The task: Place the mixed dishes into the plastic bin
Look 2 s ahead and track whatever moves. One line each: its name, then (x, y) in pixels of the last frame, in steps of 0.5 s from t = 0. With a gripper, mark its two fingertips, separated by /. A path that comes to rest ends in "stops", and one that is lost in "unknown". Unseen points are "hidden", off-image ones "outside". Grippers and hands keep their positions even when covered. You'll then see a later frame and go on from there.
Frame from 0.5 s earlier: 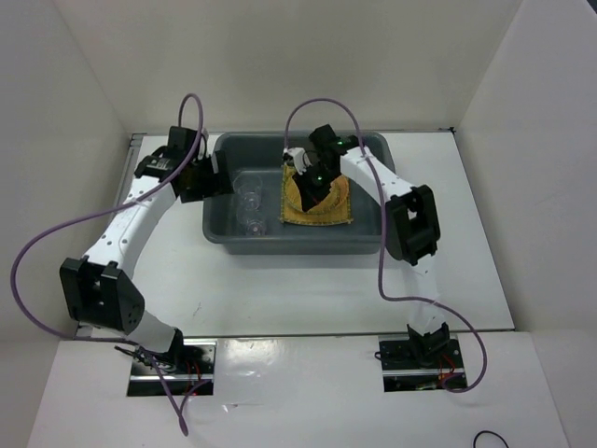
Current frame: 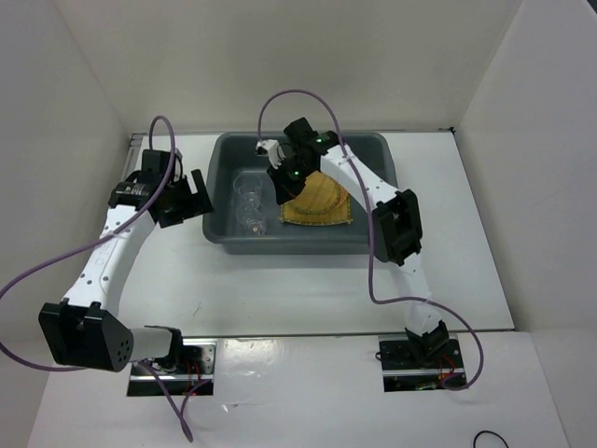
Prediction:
robot's left gripper: (183, 220)/(212, 209) (174, 228)/(203, 217) (175, 232)/(204, 220) (175, 231)/(204, 220) (155, 199)/(186, 187)
robot's right gripper: (279, 203)/(279, 203) (281, 210)/(281, 210) (288, 198)/(288, 198) (291, 200)/(291, 200) (312, 180)/(335, 155)

